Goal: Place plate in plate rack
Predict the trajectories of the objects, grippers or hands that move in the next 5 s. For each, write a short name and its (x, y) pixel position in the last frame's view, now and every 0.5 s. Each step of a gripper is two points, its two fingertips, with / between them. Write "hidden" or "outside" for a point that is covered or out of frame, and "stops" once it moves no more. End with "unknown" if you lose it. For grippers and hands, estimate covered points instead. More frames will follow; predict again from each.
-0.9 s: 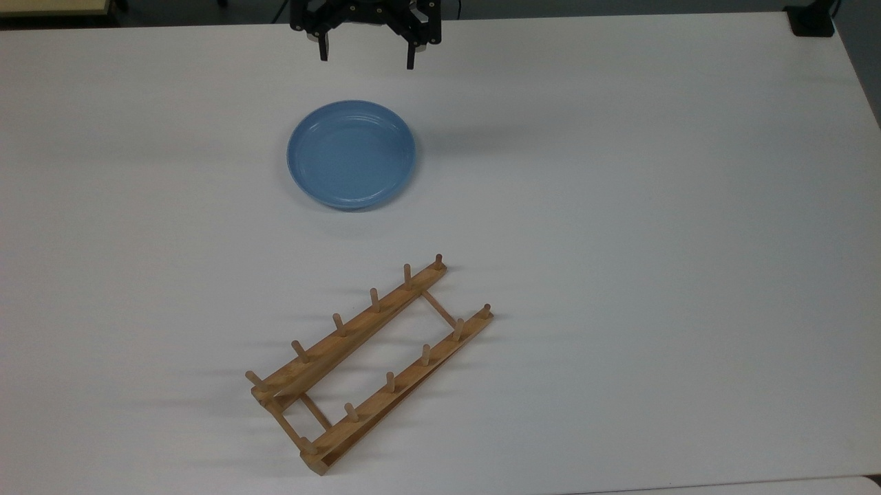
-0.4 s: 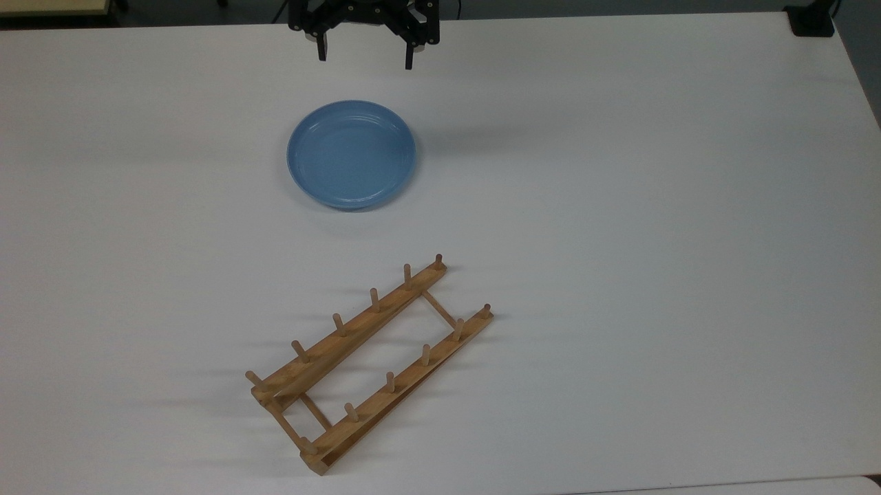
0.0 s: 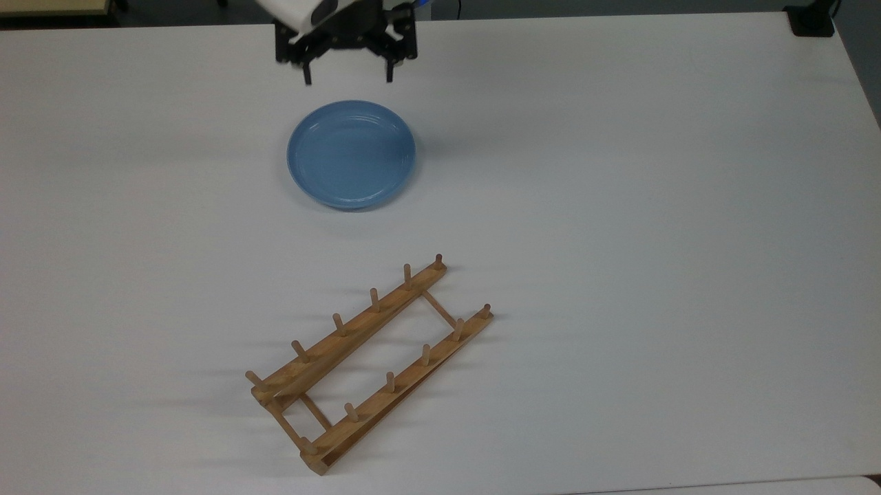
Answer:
blue plate: (351, 155) (351, 155) (350, 156) (349, 160) (362, 187) (368, 234) (360, 301) (366, 334) (383, 337) (390, 339) (384, 331)
gripper: (312, 77)/(386, 76) (277, 149)/(326, 133) (285, 176)/(310, 166) (290, 175)/(294, 174) (281, 192)/(284, 192) (289, 194)/(293, 194) (273, 247)/(277, 248) (283, 285)/(288, 286) (313, 289)/(319, 291) (289, 268)/(350, 290) (317, 210)/(395, 241)

